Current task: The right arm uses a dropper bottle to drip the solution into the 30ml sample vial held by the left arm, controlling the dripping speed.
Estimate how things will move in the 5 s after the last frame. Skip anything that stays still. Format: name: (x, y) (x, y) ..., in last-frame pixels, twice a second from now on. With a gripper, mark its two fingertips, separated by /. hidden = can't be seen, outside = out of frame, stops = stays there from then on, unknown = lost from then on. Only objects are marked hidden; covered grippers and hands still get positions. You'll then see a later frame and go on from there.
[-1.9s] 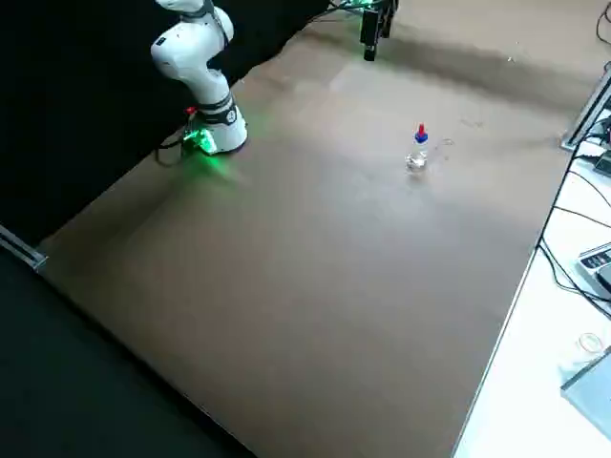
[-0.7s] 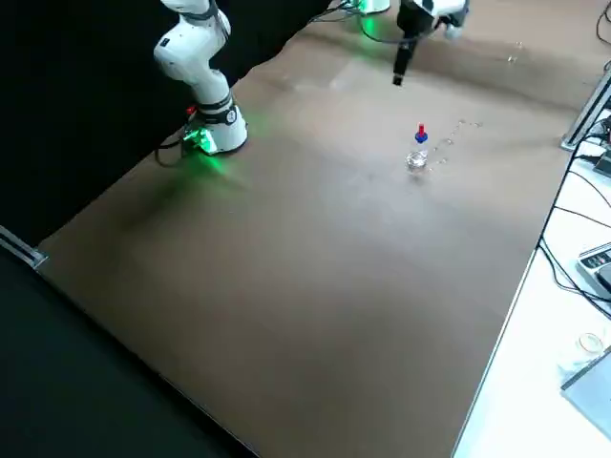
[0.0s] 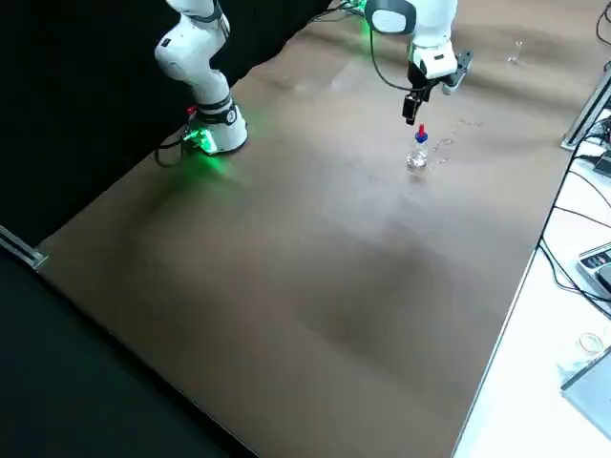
left gripper: (410, 123)/(413, 114) (411, 127)/(417, 119) (413, 131)/(420, 123) (416, 133)/(423, 126) stops
right gripper: outside outside outside (512, 11)/(535, 19) (508, 18)/(532, 25) (501, 30)/(527, 37) (494, 41)/(523, 49) (497, 48)/(524, 54) (501, 53)/(526, 57) (504, 58)/(524, 61) (507, 61)/(522, 64)

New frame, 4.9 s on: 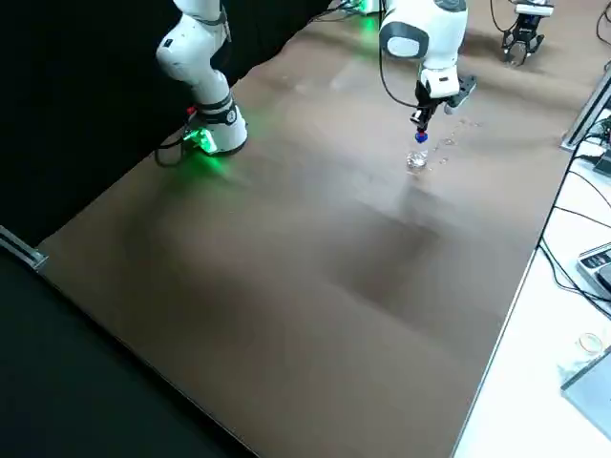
dropper with red bulb: (420, 137) (420, 136) (421, 134) (422, 133) (422, 131) (422, 128) (423, 125) (424, 118) (426, 107) (428, 97) (436, 73)
small clear glass vial: (516, 55) (516, 55) (517, 55) (518, 54) (516, 54) (510, 54) (505, 54) (493, 58) (477, 65) (461, 72) (453, 74)
left gripper: (420, 132)/(424, 128) (420, 130)/(424, 126) (420, 129)/(424, 125) (421, 127)/(424, 123) (421, 125)/(425, 122) (422, 122)/(425, 119) (422, 119)/(426, 116) (423, 112)/(427, 108) (425, 101)/(430, 98) (427, 91)/(432, 88) (435, 67)/(440, 64)
right gripper: (506, 61)/(522, 64) (508, 62)/(522, 64) (510, 63)/(521, 64) (511, 63)/(521, 64) (509, 63)/(518, 64) (503, 63)/(513, 64) (498, 63)/(507, 65) (486, 67)/(496, 69) (470, 75)/(480, 77) (454, 82)/(464, 84) (446, 85)/(456, 87)

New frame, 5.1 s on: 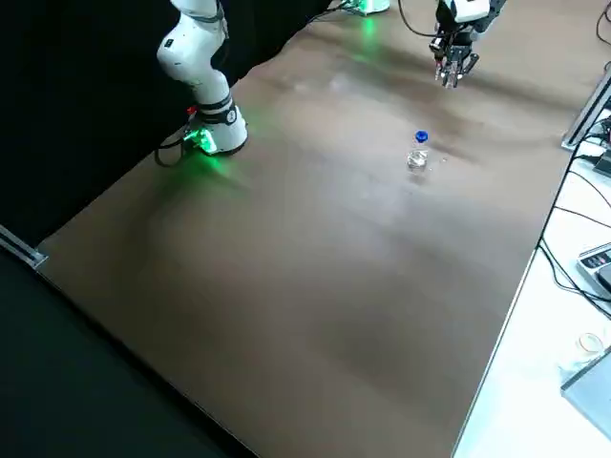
dropper with red bulb: (438, 66) (443, 51) (446, 47) (449, 49) (452, 50) (453, 52) (453, 54) (452, 54) (452, 56) (450, 54) (446, 54)
small clear glass vial: (452, 74) (452, 74) (452, 74) (452, 74) (452, 74) (452, 74) (452, 74) (452, 74) (452, 74) (463, 73) (478, 70)
left gripper: (437, 60)/(442, 57) (442, 45)/(446, 42) (445, 41)/(450, 38) (448, 43)/(453, 40) (451, 44)/(456, 42) (452, 46)/(456, 44) (452, 48)/(456, 45) (452, 49)/(455, 46) (451, 50)/(455, 47) (449, 48)/(453, 46) (445, 49)/(448, 46)
right gripper: (445, 86)/(454, 87) (445, 86)/(455, 87) (445, 86)/(455, 87) (445, 86)/(455, 87) (445, 86)/(455, 87) (445, 86)/(455, 87) (445, 86)/(455, 87) (445, 86)/(455, 87) (445, 86)/(455, 87) (456, 84)/(467, 85) (471, 80)/(482, 81)

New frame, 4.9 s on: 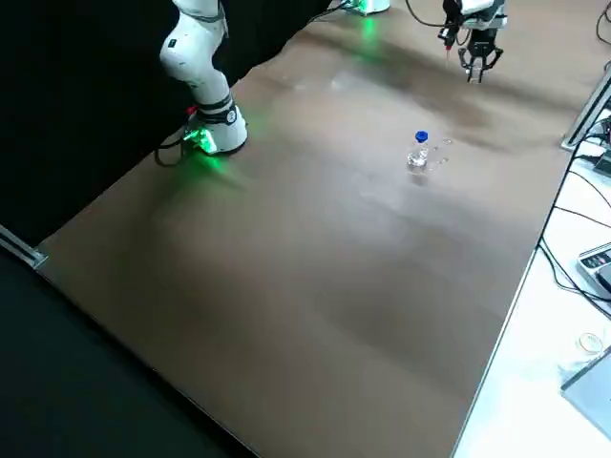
dropper with red bulb: (448, 51) (431, 75) (428, 92) (431, 106) (431, 115) stops
small clear glass vial: (475, 71) (492, 65) (503, 60) (512, 55) (516, 53) (517, 53) (518, 53) stops
left gripper: (447, 46)/(451, 43) (430, 69)/(435, 66) (427, 86)/(432, 83) (431, 100)/(435, 97) (431, 110)/(435, 106) stops
right gripper: (469, 81)/(480, 82) (484, 75)/(495, 77) (495, 69)/(506, 71) (504, 63)/(515, 65) (508, 60)/(519, 62) (508, 60)/(519, 63) (509, 59)/(523, 62) (508, 52)/(533, 57) outside outside outside

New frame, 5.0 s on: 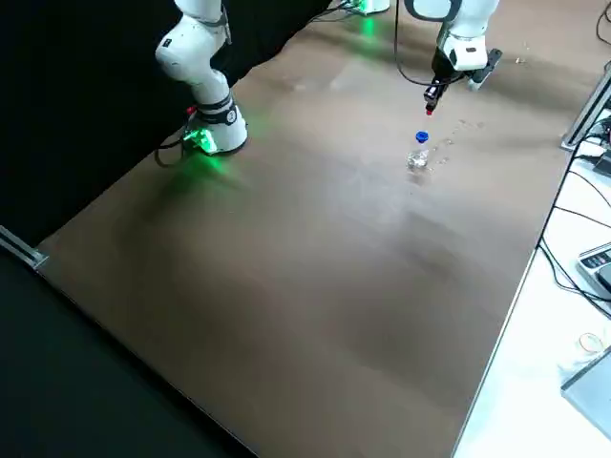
dropper with red bulb: (428, 116) (428, 118) (429, 119) (431, 118) (430, 117) (428, 117) (428, 120) (428, 123) (427, 126) (425, 131) (424, 136)

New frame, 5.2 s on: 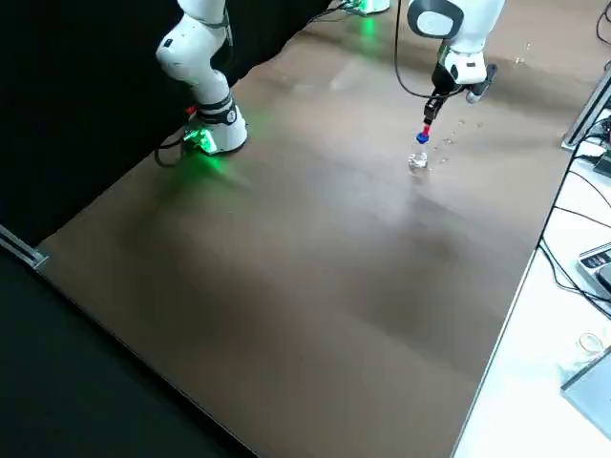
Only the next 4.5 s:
left gripper: (427, 123)/(432, 118) (428, 119)/(434, 111) (429, 116)/(436, 105) (429, 111)/(437, 97) (424, 105)/(438, 88) (419, 99)/(438, 79) (414, 89)/(436, 67) (408, 74)/(431, 53) (402, 60)/(427, 39) (391, 53)/(414, 31)

